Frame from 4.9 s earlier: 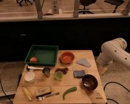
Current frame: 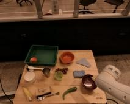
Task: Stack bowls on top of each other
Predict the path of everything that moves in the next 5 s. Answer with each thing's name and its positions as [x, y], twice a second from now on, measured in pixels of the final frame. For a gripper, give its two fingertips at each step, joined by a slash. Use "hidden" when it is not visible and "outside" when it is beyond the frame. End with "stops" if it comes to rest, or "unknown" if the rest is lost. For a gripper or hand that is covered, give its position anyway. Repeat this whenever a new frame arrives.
robot gripper: [92, 78]/[98, 86] [91, 80]/[99, 86] [92, 82]/[101, 87] [96, 85]/[104, 89] [98, 85]/[107, 90] [101, 86]/[109, 91] [102, 86]/[110, 91] [102, 85]/[110, 89] [97, 84]/[107, 88] [91, 83]/[102, 87] [89, 83]/[101, 88]

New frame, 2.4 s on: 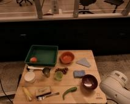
dark brown bowl: [90, 82] [90, 82] [90, 82] [90, 82] [90, 82] [90, 82] [90, 82] [90, 82] [92, 83] [92, 82] [93, 81]
robot gripper: [101, 86]/[109, 90] [102, 86]/[110, 91] [102, 85]/[110, 90] [98, 84]/[108, 88] [92, 83]/[103, 87] [89, 83]/[101, 88] [90, 84]/[100, 87] [94, 85]/[98, 86] [95, 85]/[97, 86] [96, 84]/[98, 85] [98, 83]/[99, 84]

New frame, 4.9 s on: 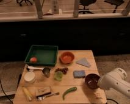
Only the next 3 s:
dark brown bowl: [93, 81] [94, 79] [95, 77] [95, 75] [95, 73] [94, 72] [94, 71]
robot gripper: [97, 84]/[99, 84] [99, 81]/[101, 81] [100, 78]/[102, 79] [100, 76]/[101, 77] [99, 74]/[101, 75] [98, 72]/[101, 73] [98, 70]/[100, 71]

